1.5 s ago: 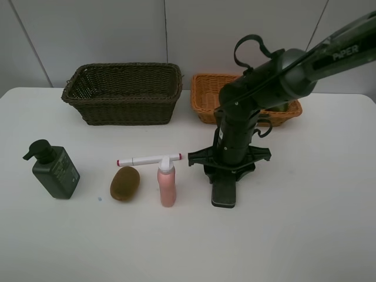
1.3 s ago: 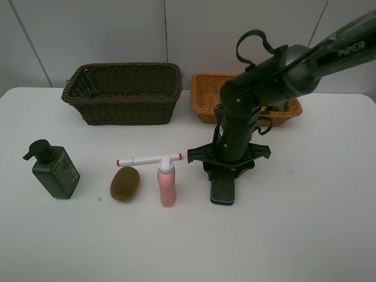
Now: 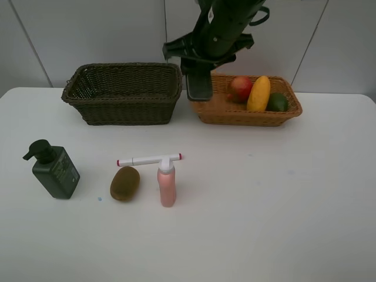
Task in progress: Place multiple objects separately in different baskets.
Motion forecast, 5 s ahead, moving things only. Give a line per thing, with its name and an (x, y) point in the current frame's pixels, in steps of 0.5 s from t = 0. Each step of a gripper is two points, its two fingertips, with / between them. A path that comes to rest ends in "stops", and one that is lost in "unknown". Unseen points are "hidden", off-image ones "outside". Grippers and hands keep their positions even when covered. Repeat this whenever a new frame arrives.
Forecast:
black board eraser: (199, 81) (182, 75) (166, 69) (149, 63) (149, 75) (149, 80) (147, 81) (144, 83) stops
right gripper: (184, 74)/(211, 71) (169, 69)/(194, 67) (154, 64)/(177, 63) (139, 60)/(159, 59) (139, 72)/(158, 71) (137, 76)/(161, 75) (141, 68)/(161, 67) (148, 58)/(160, 56) (160, 52)/(167, 49) (199, 60)/(215, 57) (264, 75)/(289, 72)

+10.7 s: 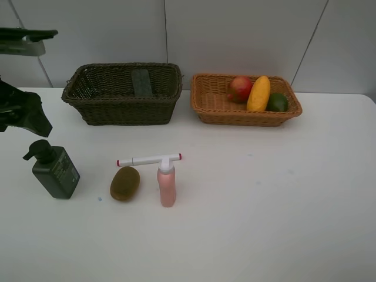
dark green pump bottle: (55, 170) (55, 170) (55, 170) (55, 171) (56, 173) (53, 149) (54, 95) (64, 55) (79, 69) (93, 82) (95, 84)
left gripper: (1, 132)/(47, 136) (32, 155)/(72, 157) (37, 168)/(77, 172) (43, 168)/(73, 171) (47, 167)/(69, 170) (41, 143)/(66, 147) (41, 87)/(67, 91) (53, 48)/(77, 52) (69, 65)/(90, 67) (85, 81)/(104, 82) (86, 83)/(105, 84)

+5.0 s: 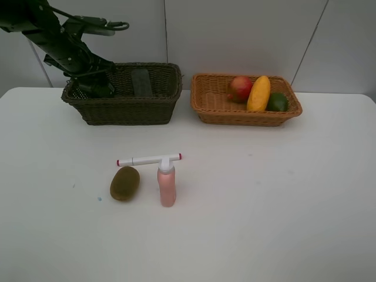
dark green pump bottle: (95, 84) (104, 84) (104, 84) (104, 84) (104, 84) (104, 84) (104, 84) (104, 84) hidden hidden hidden
left gripper: (86, 83)/(105, 84) (81, 83)/(113, 86) (74, 73)/(108, 78) (68, 64)/(104, 70) (75, 81)/(112, 80) (83, 127)/(126, 130) (91, 154)/(132, 158) (100, 178)/(139, 181) (105, 186)/(142, 190) (109, 189)/(137, 192) (110, 190)/(136, 193)

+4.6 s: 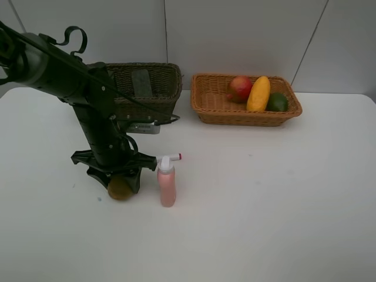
brown kiwi: (122, 184) (122, 184) (125, 176) (136, 143) (146, 109) (163, 69) (205, 55) (220, 75) (220, 89) (217, 98) (209, 98)
left gripper: (109, 189)/(136, 193) (110, 190)/(136, 193) (113, 182)/(139, 185) (124, 147)/(150, 150) (135, 112)/(160, 115) (153, 70)/(177, 74) (199, 62)/(215, 64) (216, 89)/(228, 82) (217, 96)/(233, 86) (217, 96)/(237, 86) (220, 97)/(238, 85)

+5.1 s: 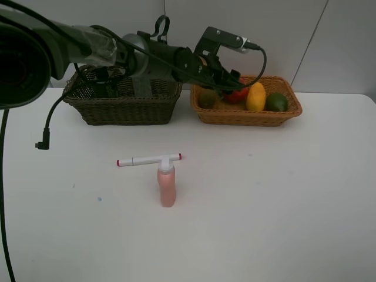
left gripper: (221, 98)/(238, 85) (222, 97)/(236, 89) (217, 99)/(230, 95) (193, 117)/(202, 110) (171, 136)/(176, 126) (154, 157)/(158, 145) (150, 173)/(153, 158) (151, 177)/(153, 162) (152, 169)/(152, 162) (151, 169)/(152, 162) (150, 164)/(150, 158)

